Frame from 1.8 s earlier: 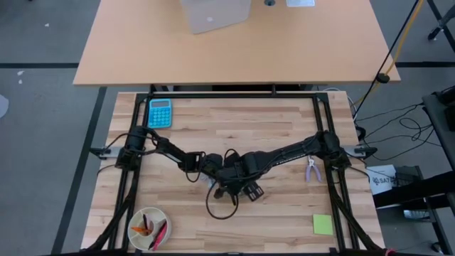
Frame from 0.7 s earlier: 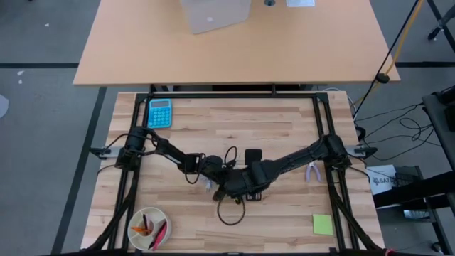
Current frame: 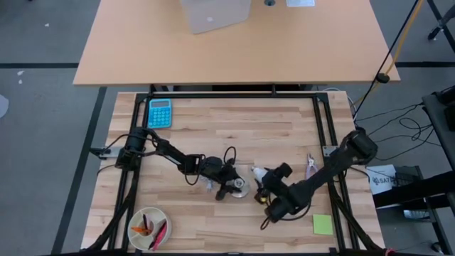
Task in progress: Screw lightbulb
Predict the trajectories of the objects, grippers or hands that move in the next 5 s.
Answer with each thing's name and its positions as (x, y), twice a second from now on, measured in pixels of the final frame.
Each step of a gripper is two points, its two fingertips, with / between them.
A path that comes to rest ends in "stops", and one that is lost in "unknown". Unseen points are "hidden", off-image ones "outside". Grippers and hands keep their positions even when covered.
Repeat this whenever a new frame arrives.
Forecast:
white light bulb: (261, 174) (267, 164) (263, 163) (261, 164) (261, 164) (263, 165) (271, 171) (273, 179) (268, 188) (265, 194) (264, 198)
round metal lamp socket: (240, 186) (241, 175) stops
robot's left gripper: (243, 184)/(241, 193) (245, 172)/(244, 182) (245, 170)/(246, 179) (245, 169)/(246, 178) (244, 166)/(245, 179) (232, 151)/(235, 165) (213, 139)/(216, 151) (188, 137)/(189, 137) (187, 143)/(187, 143) stops
robot's right gripper: (256, 178)/(264, 168) (261, 166)/(270, 159) (257, 164)/(266, 156) (255, 168)/(263, 159) (255, 168)/(263, 159) (255, 167)/(263, 158) (261, 170)/(270, 161) (267, 168)/(274, 160) (270, 165)/(271, 163) (281, 159)/(281, 159) (292, 154)/(292, 154)

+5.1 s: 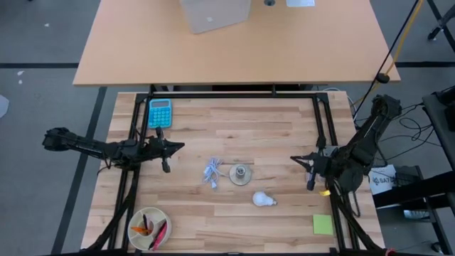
white light bulb: (264, 199) (264, 206) (266, 215) (272, 221) (280, 227) (286, 230) (291, 230) (297, 228) (303, 224) stops
robot's right gripper: (291, 157)/(291, 157) (278, 161)/(278, 161) (283, 147)/(283, 147) (291, 145)/(291, 145) (287, 150)/(287, 150) (287, 154)/(287, 154) (285, 145)/(285, 145) (285, 140)/(285, 140) stops

